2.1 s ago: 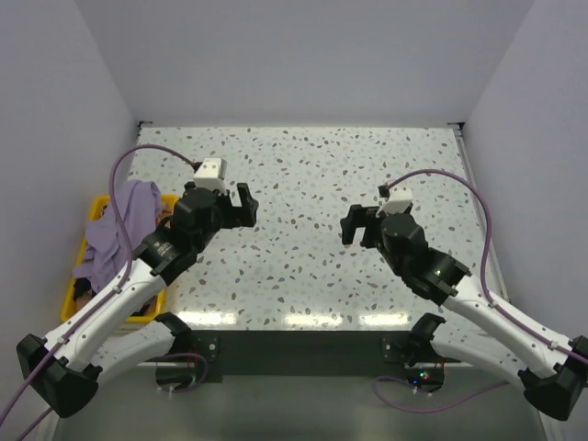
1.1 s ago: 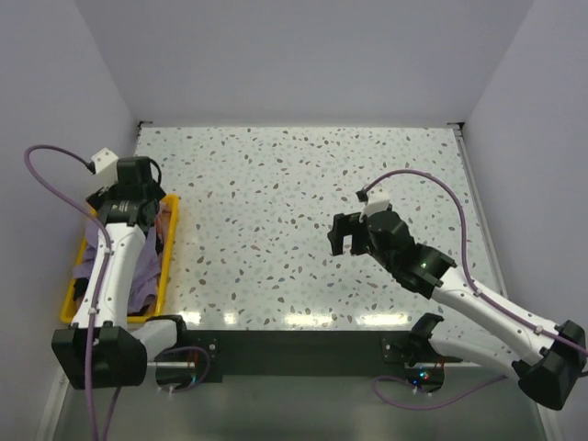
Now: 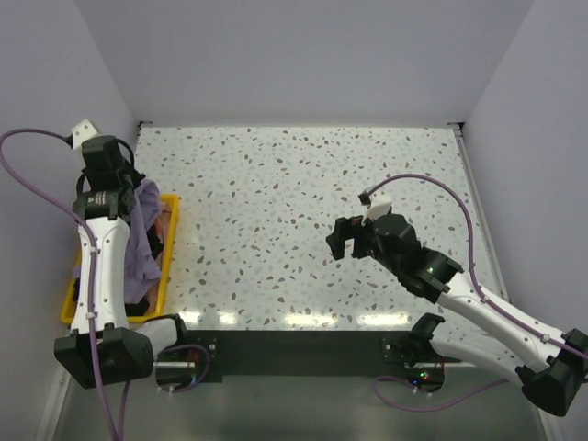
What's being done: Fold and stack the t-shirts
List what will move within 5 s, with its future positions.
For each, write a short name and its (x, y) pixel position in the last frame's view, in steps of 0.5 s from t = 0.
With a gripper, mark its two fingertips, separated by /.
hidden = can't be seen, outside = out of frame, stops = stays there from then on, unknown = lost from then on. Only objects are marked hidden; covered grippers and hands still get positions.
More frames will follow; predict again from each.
purple t-shirt: (123, 239) (206, 200) (307, 211) (307, 211) (307, 211) (307, 211) (308, 213) (300, 223) (276, 225) stops
robot's left gripper: (128, 174)/(128, 174) (230, 129)/(230, 129) (279, 170)/(297, 169) (265, 222)/(274, 221) (290, 236)/(297, 236) (299, 237)/(310, 240) (302, 239)/(302, 239) (267, 184)/(267, 184) (264, 190)/(264, 190) (252, 191)/(252, 191) (247, 192)/(247, 192)
robot's right gripper: (327, 238)/(357, 229) (332, 233)/(363, 225) (343, 229)/(376, 224) (332, 239)/(360, 234) (344, 225)/(371, 228) (348, 222)/(374, 226) (350, 223)/(376, 228) (343, 225)/(364, 230) (320, 247)/(340, 249) (296, 238)/(312, 238) (289, 241)/(295, 241)

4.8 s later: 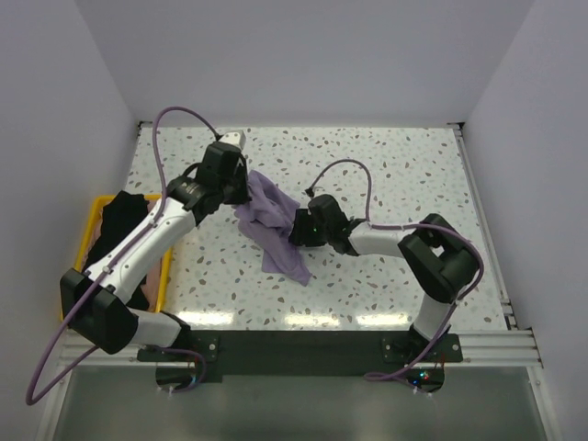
purple t-shirt: (272, 225) (272, 225) (295, 196) (287, 176) (267, 184) (252, 160) (193, 179) (179, 198) (259, 214) (296, 221) (295, 221)
robot's left gripper: (248, 192)/(248, 192) (241, 189)/(241, 189) (230, 170)/(230, 170) (184, 127)/(184, 127) (126, 69)/(126, 69) (171, 56)/(171, 56) outside (176, 14)/(176, 14) (273, 132)/(290, 128) (241, 156)/(251, 151) (231, 214)/(233, 213)
robot's right gripper: (289, 239)/(300, 239) (305, 229)/(305, 229) (352, 181)/(352, 181) (369, 143)/(369, 143) (356, 128)/(356, 128) (325, 114)/(325, 114) (269, 106)/(269, 106) (330, 125)/(330, 125) (394, 199)/(394, 199) (383, 172)/(396, 180) (366, 235)/(379, 240)

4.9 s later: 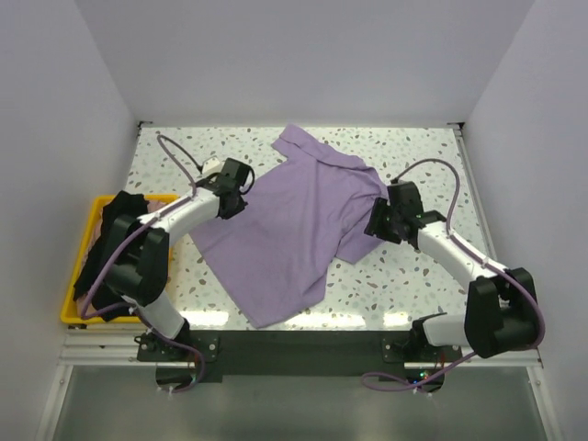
purple t-shirt: (296, 221) (290, 219) (281, 197) (293, 196) (302, 199) (302, 199) (302, 199) (304, 198) (311, 195) stops
robot's left gripper: (231, 210)/(234, 209) (228, 204)/(229, 203) (223, 166)/(225, 165) (222, 153)/(227, 150) (233, 144)/(248, 136) (200, 177)/(216, 165) (167, 194)/(188, 180) (166, 194)/(187, 182) (194, 207)/(213, 199) (219, 221)/(232, 216) (235, 212)/(245, 208)
robot's right gripper: (365, 230)/(379, 235) (359, 242)/(375, 246) (362, 232)/(362, 232) (391, 226)/(391, 226) (372, 228)/(388, 230) (282, 251)/(294, 242) (243, 266)/(250, 253) (241, 252)/(241, 252) (258, 196)/(258, 196) (268, 210)/(276, 208) (286, 194)/(296, 193)

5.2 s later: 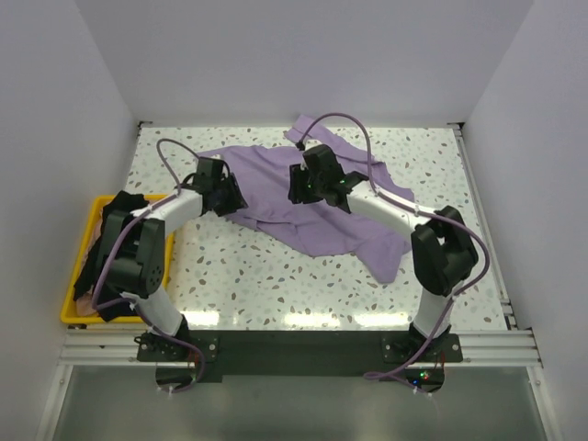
purple t-shirt: (314, 195) (314, 195) (314, 195) (311, 196) (303, 200) (301, 201) (302, 201) (305, 196) (314, 183) (313, 185) (307, 162)
robot's left gripper: (237, 209)/(246, 205) (245, 216)/(255, 212) (250, 209)/(250, 209) (233, 205)/(233, 205) (213, 259)/(213, 259) (213, 260)/(213, 260) (213, 255)/(213, 255) (211, 229)/(211, 229) (183, 148)/(183, 148) (134, 94)/(134, 94) (177, 50)/(177, 50)
robot's right gripper: (290, 196)/(300, 194) (306, 195)/(317, 194) (318, 198)/(329, 198) (343, 211)/(356, 212) (394, 229)/(407, 236) (412, 236)/(425, 248) (412, 223)/(418, 229) (416, 211)/(416, 211) (451, 142)/(451, 142) (502, 89)/(502, 89) (462, 53)/(462, 53)

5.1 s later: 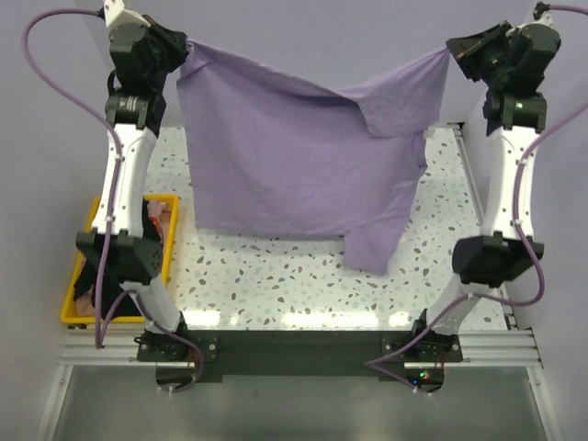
purple t-shirt: (305, 155) (316, 130) (326, 154) (319, 178) (316, 189) (316, 190) (316, 190) (316, 191) stops
robot's left gripper: (182, 33)/(182, 33) (160, 6)/(160, 6) (197, 137)/(197, 137) (206, 213)/(206, 213) (209, 223)/(209, 223) (214, 231)/(214, 231) (215, 240)/(215, 240) (215, 243)/(215, 243) (212, 249)/(212, 249) (209, 253)/(209, 253) (206, 253)/(206, 253)
robot's right gripper: (452, 40)/(452, 40) (455, 19)/(455, 19) (414, 156)/(414, 156) (422, 218)/(422, 218) (423, 223)/(426, 227) (418, 234)/(429, 245) (409, 256)/(418, 266) (410, 249)/(417, 258) (416, 253)/(416, 253) (418, 252)/(418, 252) (422, 252)/(422, 252)

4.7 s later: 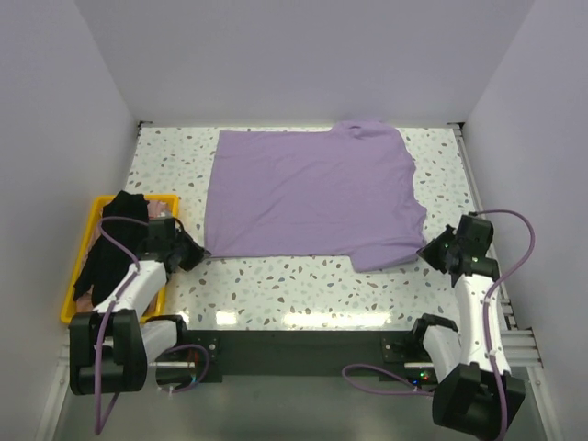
purple t-shirt: (314, 195) (313, 195) (313, 190) (314, 185) (314, 180) stops
robot's left gripper: (208, 253)/(208, 253) (206, 253)/(206, 253) (206, 228)/(206, 228) (210, 205)/(210, 205) (209, 196)/(209, 195) (208, 187)/(209, 186) (210, 188)/(216, 183) (212, 192)/(218, 188) (211, 194)/(216, 191) (215, 192)/(215, 192) (209, 187)/(209, 187)
robot's right gripper: (419, 251)/(419, 251) (423, 246)/(423, 246) (419, 224)/(419, 224) (420, 200)/(420, 200) (419, 191)/(419, 191) (418, 185)/(418, 185) (409, 180)/(409, 180) stops

